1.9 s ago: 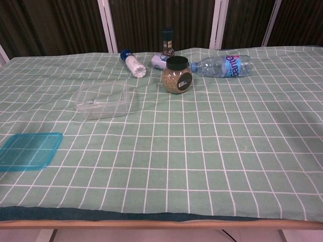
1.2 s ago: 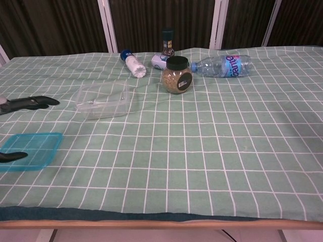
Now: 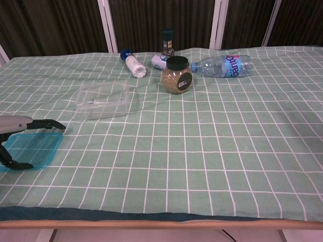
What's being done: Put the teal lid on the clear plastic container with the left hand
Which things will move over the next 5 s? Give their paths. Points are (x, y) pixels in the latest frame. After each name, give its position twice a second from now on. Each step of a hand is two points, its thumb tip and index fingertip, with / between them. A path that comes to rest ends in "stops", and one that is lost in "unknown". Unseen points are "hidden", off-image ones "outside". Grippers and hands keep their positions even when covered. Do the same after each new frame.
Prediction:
teal plastic lid: (27, 151) (27, 151) (28, 151) (25, 149) (22, 149) (21, 137) (39, 101) (75, 82) (96, 80) (98, 86) (98, 93)
left robot hand: (33, 166)/(66, 128) (32, 170)/(65, 132) (33, 168)/(64, 132) (30, 168)/(61, 130) (28, 168)/(58, 132) (26, 155)/(55, 117) (46, 117)/(74, 79) (86, 94)/(106, 63) (109, 91)/(124, 65) (112, 96)/(125, 73) (112, 102)/(124, 79)

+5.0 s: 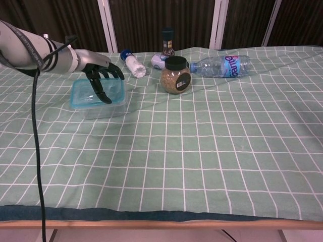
left robot hand: (112, 102)/(124, 79) (112, 103)/(125, 80) (114, 102)/(126, 79) (115, 103)/(127, 80) (116, 104)/(128, 81) (118, 105)/(130, 82) (116, 106)/(129, 83) (115, 106)/(128, 84) (114, 104)/(128, 79) (111, 100)/(126, 74) (102, 89)/(120, 66)

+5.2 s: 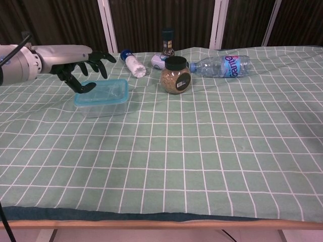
left robot hand: (96, 84)/(116, 62) (93, 87)/(111, 70) (92, 91)/(111, 75) (92, 95)/(111, 79) (94, 88)/(113, 72) (86, 84)/(108, 66) (82, 101)/(104, 84) (82, 104)/(103, 86) (83, 106)/(105, 88) stops

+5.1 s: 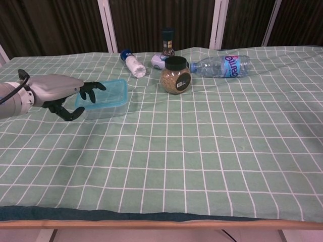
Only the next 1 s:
left robot hand: (84, 107)/(106, 90) (55, 95)/(78, 61) outside

